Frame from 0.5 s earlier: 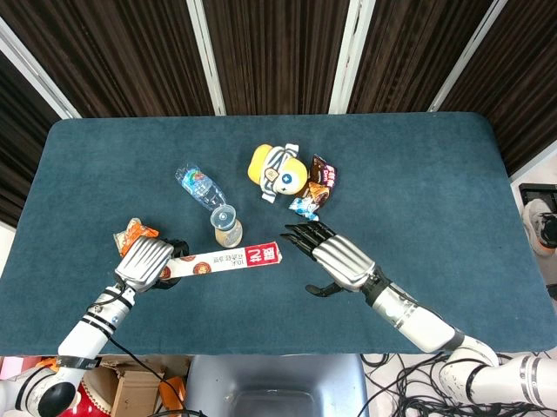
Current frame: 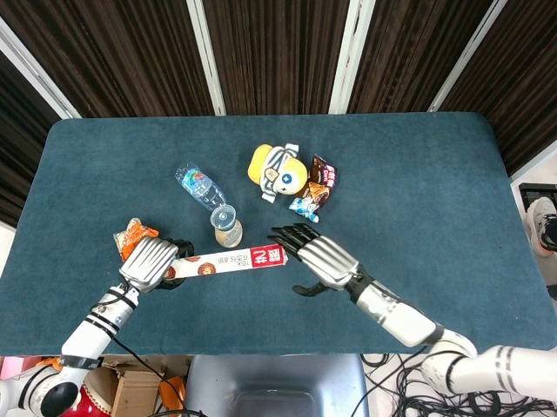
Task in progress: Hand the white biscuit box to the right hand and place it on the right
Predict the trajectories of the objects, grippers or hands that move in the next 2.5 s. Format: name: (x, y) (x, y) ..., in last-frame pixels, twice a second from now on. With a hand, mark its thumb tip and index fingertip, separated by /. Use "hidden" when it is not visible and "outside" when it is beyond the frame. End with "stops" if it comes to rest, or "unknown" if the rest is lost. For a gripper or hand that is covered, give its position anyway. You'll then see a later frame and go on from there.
long white biscuit box: (216, 263) (223, 268) (227, 270) (231, 262) (276, 250) (338, 251)
left robot hand: (184, 280)/(191, 255) (190, 283)/(197, 258) (194, 287)/(201, 260) (192, 288)/(203, 244) (136, 275)/(142, 217) (93, 277)/(91, 220)
right robot hand: (292, 288)/(267, 236) (278, 280)/(262, 247) (273, 275)/(263, 249) (280, 265)/(271, 241) (329, 260)/(322, 235) (385, 267)/(382, 244)

